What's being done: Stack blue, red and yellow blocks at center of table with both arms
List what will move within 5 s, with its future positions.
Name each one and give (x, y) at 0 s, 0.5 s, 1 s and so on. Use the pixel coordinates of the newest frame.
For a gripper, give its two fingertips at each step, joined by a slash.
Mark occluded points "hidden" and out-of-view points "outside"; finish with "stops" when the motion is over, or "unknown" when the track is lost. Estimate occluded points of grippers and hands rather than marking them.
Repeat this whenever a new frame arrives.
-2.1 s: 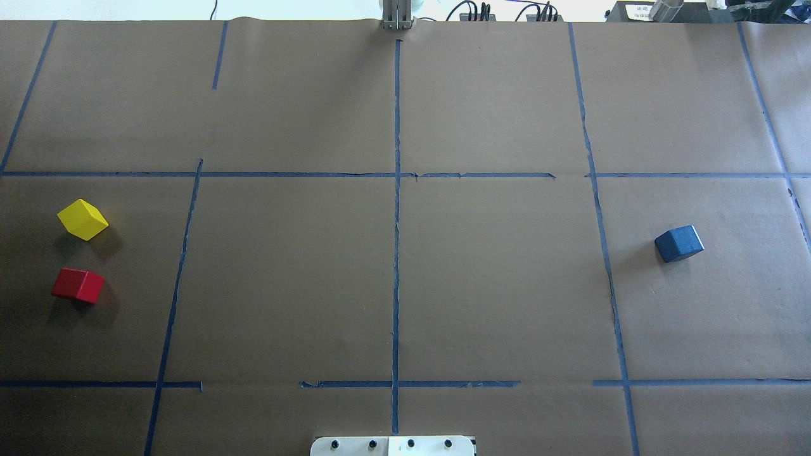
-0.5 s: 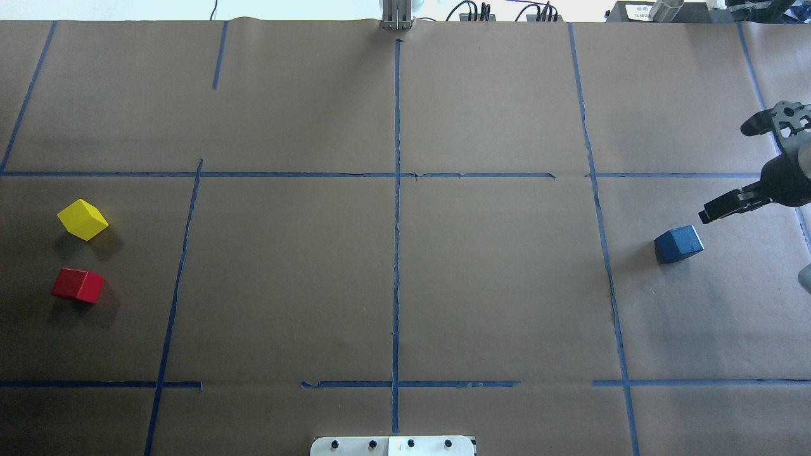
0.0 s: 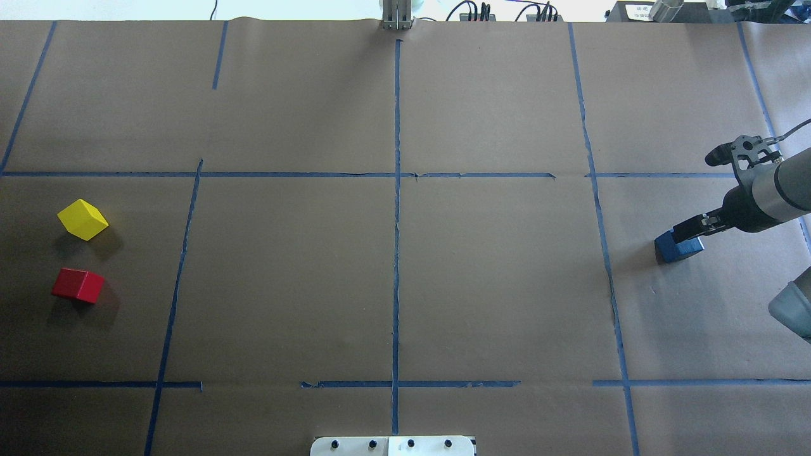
blue block: (679, 243) (679, 243) (673, 242) (637, 230) (535, 214) (427, 221) (393, 234) stops
robot's right gripper: (672, 240)/(714, 229) (662, 257)/(702, 245) (656, 258)/(683, 249) (628, 239)/(652, 233) (516, 222)/(542, 222) (399, 226)/(426, 229) (373, 241)/(400, 244) (378, 244)/(405, 246) (373, 242)/(417, 244) (376, 205)/(424, 209) (479, 140)/(527, 138)

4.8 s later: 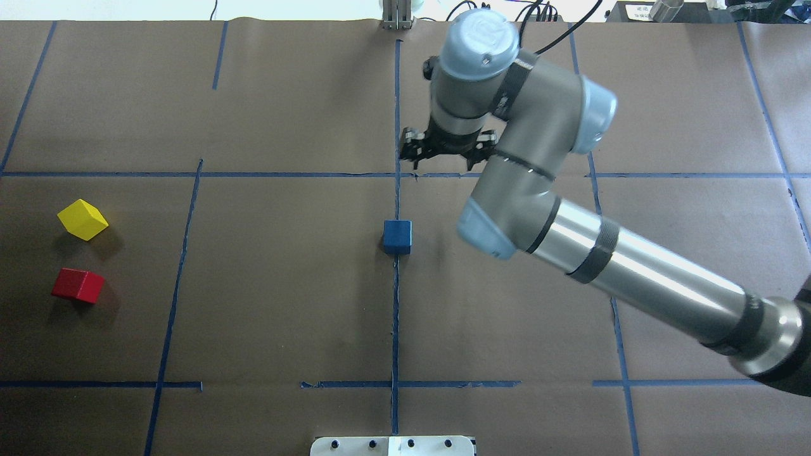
red block: (77, 285) (77, 285) (77, 285) (77, 285) (77, 285) (77, 285) (77, 285) (82, 286) (89, 282) (177, 265) (284, 245)
robot's left gripper: outside outside outside outside (3, 231)/(49, 239) (51, 262)/(96, 268) (59, 280)/(103, 287) (67, 286)/(100, 291) (77, 284)/(103, 289) (124, 257)/(152, 261) (263, 241)/(294, 242)
robot's right gripper: (419, 167)/(467, 168) (582, 121)/(627, 111) (776, 156)/outside outside outside outside stops

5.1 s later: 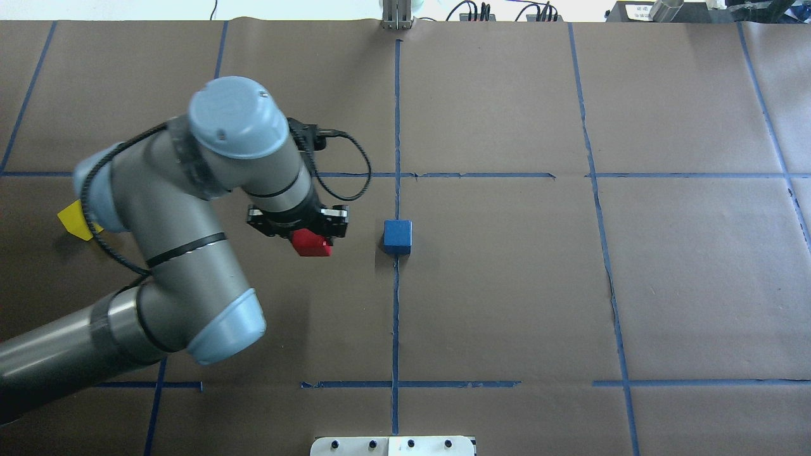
red block: (312, 239) (387, 231) (396, 231) stops
robot's left gripper: (295, 239)/(326, 239) (373, 232)/(402, 230) (381, 234)/(410, 232) (383, 233)/(412, 230) (382, 231)/(411, 229) (384, 231)/(414, 229) (375, 225)/(424, 222) (335, 201)/(387, 201) (191, 184)/(239, 200) (80, 178)/(111, 210) (62, 184)/(85, 217)

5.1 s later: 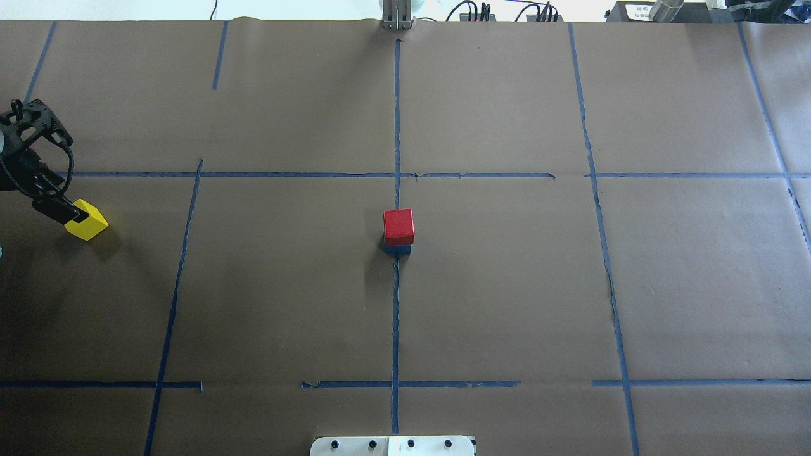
yellow block: (82, 219) (82, 219) (82, 219) (83, 219) (85, 220) (89, 221) (132, 205) (228, 194) (327, 203) (398, 221) (403, 222)
robot's left gripper: (61, 185)/(83, 218) (59, 190)/(81, 220) (57, 196)/(81, 225) (63, 202)/(89, 230) (72, 212)/(96, 238) (84, 222)/(98, 238) (111, 203)/(132, 214) (219, 194)/(246, 197) (321, 209)/(352, 208) (382, 229)/(413, 227) (387, 229)/(417, 228)

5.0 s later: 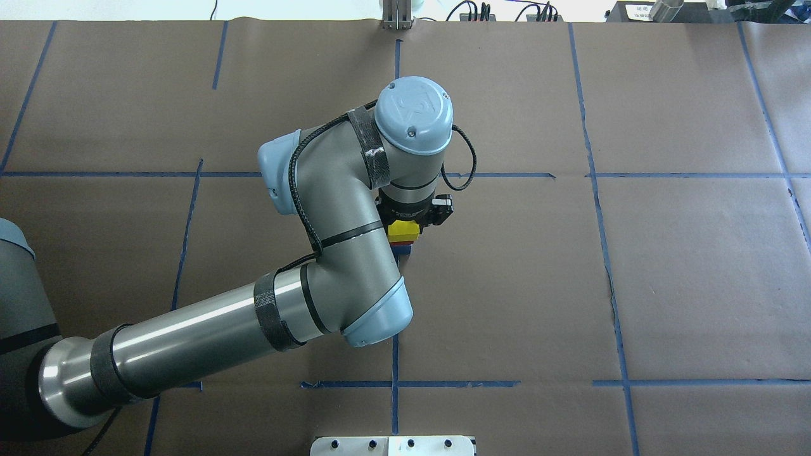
robot's left gripper: (387, 229)/(417, 229) (383, 222)/(413, 221) (381, 223)/(416, 222) (373, 215)/(426, 213) (321, 192)/(376, 192) (159, 168)/(209, 181) outside/(18, 180) outside outside outside outside

